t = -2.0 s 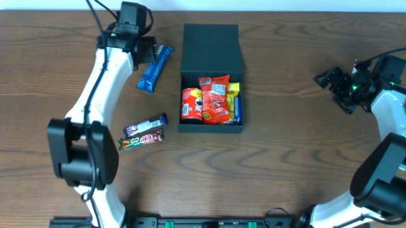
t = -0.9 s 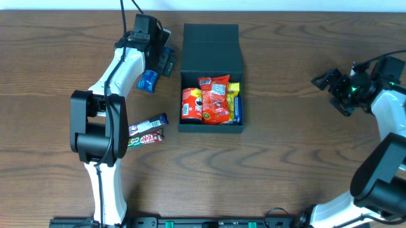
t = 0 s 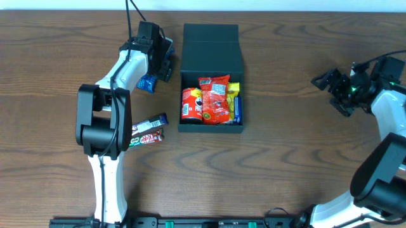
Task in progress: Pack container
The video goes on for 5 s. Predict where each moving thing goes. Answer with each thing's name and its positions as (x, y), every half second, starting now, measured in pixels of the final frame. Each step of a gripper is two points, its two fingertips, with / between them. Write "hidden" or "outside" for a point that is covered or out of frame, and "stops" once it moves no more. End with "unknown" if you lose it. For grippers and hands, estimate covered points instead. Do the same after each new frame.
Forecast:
long blue cookie packet: (155, 68) (159, 70) (159, 70) (185, 70) (210, 70) (210, 71) (211, 85) (211, 86) (212, 85) stops
robot's left gripper: (150, 64)/(168, 72) (154, 66)/(165, 70) (154, 68)/(165, 69) (173, 27)/(182, 37) (206, 42)/(209, 56) (207, 64)/(206, 77) (211, 77)/(210, 89) (215, 79)/(213, 91) (215, 79)/(214, 90) (216, 67)/(217, 95) (226, 55)/(226, 55)
robot's right gripper: (313, 81)/(330, 100) (313, 81)/(330, 100) (313, 81)/(329, 100) (312, 81)/(329, 100) (309, 88)/(326, 106) (308, 91)/(325, 109) (307, 92)/(325, 110) (306, 95)/(324, 112) stops

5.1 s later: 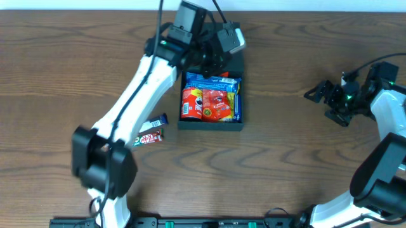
robot's left gripper: (232, 57)/(232, 58) (235, 67)/(236, 67) (232, 70)/(233, 70) (237, 79)/(237, 79) (235, 86)/(235, 86) (236, 81)/(236, 81) (204, 69)/(204, 69) (156, 88)/(157, 88) (140, 114)/(142, 115) (143, 117)/(152, 125) (142, 117)/(150, 127)

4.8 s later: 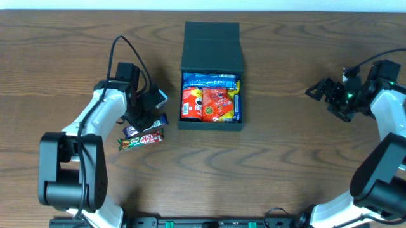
purple chocolate bar: (145, 125) (145, 125) (145, 125) (145, 125) (145, 121) (149, 102) (176, 77) (207, 85) (213, 102) stops
robot's left gripper: (142, 116)/(151, 126) (141, 120)/(149, 130) (142, 117)/(149, 127) (142, 122)/(149, 131) (144, 121)/(149, 127) (144, 110)/(147, 113) (178, 56)/(182, 58) (211, 88)/(214, 88) (211, 102)/(214, 101) (202, 96)/(225, 96) (201, 87)/(218, 89)

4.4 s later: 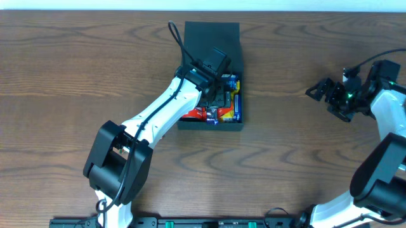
robot's left gripper: (200, 101)/(226, 101) (205, 84)/(218, 87) (197, 89)/(227, 93) (197, 100)/(223, 103) (203, 102)/(218, 104) (205, 99)/(215, 102) (209, 92)/(213, 100) (216, 101)/(217, 116) (218, 102)/(219, 110) (208, 94)/(218, 99) (209, 102)/(223, 107)

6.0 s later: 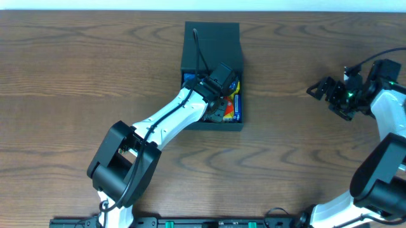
purple chocolate bar: (214, 102) (214, 102) hidden hidden hidden hidden hidden hidden (221, 84) stops
robot's left gripper: (206, 108)/(218, 112) (210, 107)/(217, 110) (217, 96)/(221, 99) (218, 99)/(218, 103) (223, 93)/(222, 97) (224, 91)/(223, 95) (219, 88)/(218, 94) (218, 72)/(217, 86) (233, 69)/(234, 70) (231, 56)/(231, 56) (227, 67)/(228, 67)

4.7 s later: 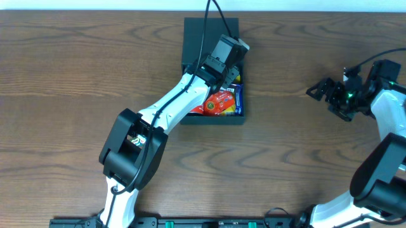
robot's left gripper: (226, 63)/(226, 64) (228, 69)/(228, 70) (227, 65)/(228, 65) (202, 62)/(202, 62) (175, 113)/(176, 113) (162, 107)/(163, 107) (151, 108)/(151, 109) (146, 95)/(146, 96) (149, 135)/(149, 136) (142, 133)/(138, 152) (143, 131)/(139, 149)
robot's right gripper: (308, 92)/(328, 107) (308, 92)/(328, 107) (308, 92)/(328, 107) (309, 92)/(329, 107) (309, 92)/(330, 107) (309, 92)/(329, 107) (309, 92)/(330, 107) (310, 94)/(331, 109) (318, 93)/(342, 107) (320, 94)/(345, 108) (300, 89)/(318, 94)

